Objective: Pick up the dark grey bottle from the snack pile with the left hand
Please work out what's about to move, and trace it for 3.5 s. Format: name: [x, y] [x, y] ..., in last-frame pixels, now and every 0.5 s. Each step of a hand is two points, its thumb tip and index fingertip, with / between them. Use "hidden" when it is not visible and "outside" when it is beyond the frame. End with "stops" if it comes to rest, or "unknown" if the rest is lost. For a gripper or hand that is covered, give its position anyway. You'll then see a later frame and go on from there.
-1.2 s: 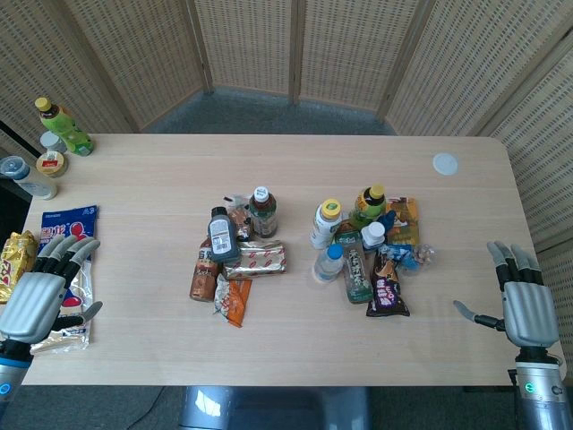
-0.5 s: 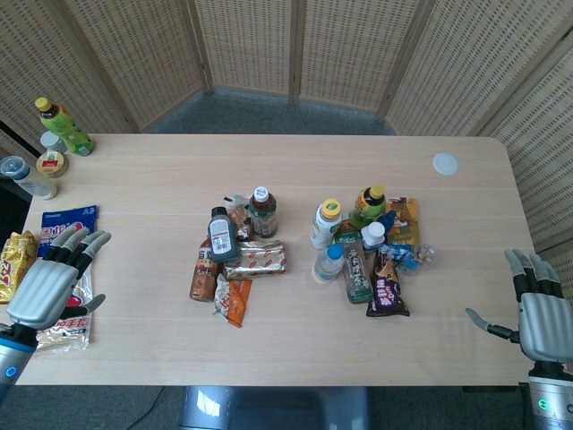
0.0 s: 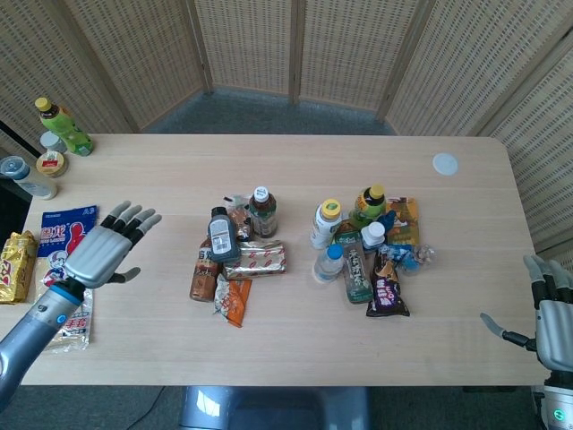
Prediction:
dark grey bottle: [223, 236] [223, 236] [223, 236] [225, 239] [218, 235] [199, 224] [167, 210] [146, 201]
left robot hand: [139, 270]/[160, 217] [168, 259]/[197, 214] [197, 253]/[226, 213] [215, 254]/[237, 223] [212, 249]/[230, 222] [194, 237]/[209, 208] [164, 225]/[176, 189] [143, 219]/[153, 178]
right robot hand: [481, 314]/[526, 256] [497, 317]/[549, 261] [515, 322]/[568, 267] [530, 328]/[571, 273] [533, 328]/[571, 274] [518, 323]/[564, 270] [493, 317]/[545, 263] [488, 317]/[538, 262]

